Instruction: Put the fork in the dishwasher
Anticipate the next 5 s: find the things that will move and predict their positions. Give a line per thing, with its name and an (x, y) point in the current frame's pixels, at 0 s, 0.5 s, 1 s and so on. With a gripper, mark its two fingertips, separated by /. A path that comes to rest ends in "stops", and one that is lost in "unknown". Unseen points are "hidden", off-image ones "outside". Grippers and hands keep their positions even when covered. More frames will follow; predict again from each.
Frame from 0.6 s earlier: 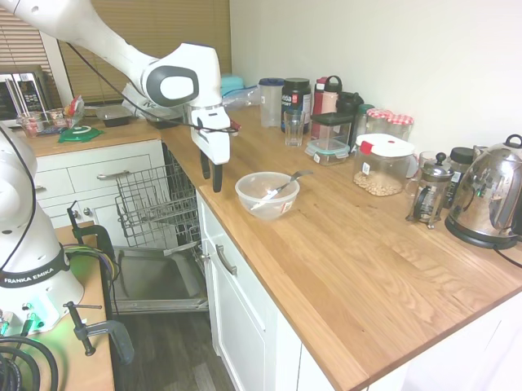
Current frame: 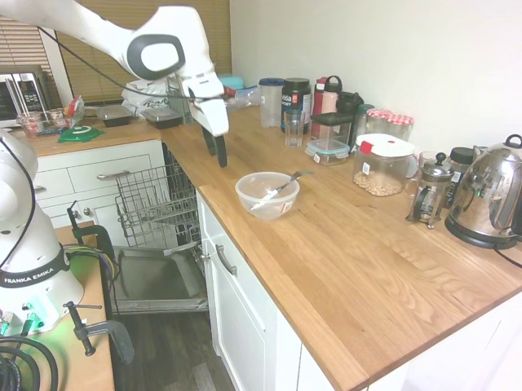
metal fork with white handle: (281, 189) (281, 189) (281, 189) (279, 189) (276, 190) (276, 189) (277, 189) (276, 180) (248, 137) (189, 132) (165, 149)
gripper: (227, 163)/(217, 153) (266, 139)/(254, 129) (270, 173)/(255, 162) (264, 200)/(250, 187) (277, 200)/(264, 188) (276, 199)/(269, 192) (274, 198)/(271, 196) (275, 195)/(275, 194) (261, 143)/(261, 143) (187, 127)/(187, 127) (163, 162)/(163, 162)

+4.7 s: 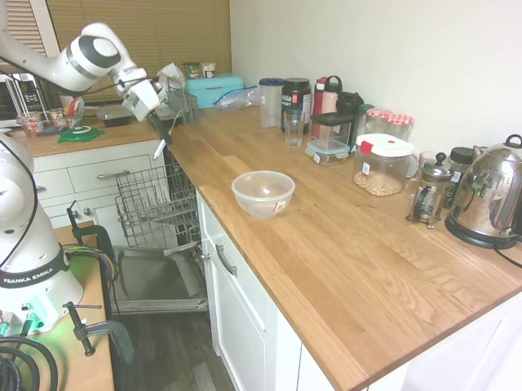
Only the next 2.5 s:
metal fork with white handle: (167, 136) (163, 155) (159, 174) (156, 192) (159, 200) (159, 203)
gripper: (172, 140)/(172, 140) (158, 166)/(157, 166) (159, 193)/(158, 193) (159, 194)/(159, 194) (162, 194)/(162, 194) (162, 184)/(159, 185)

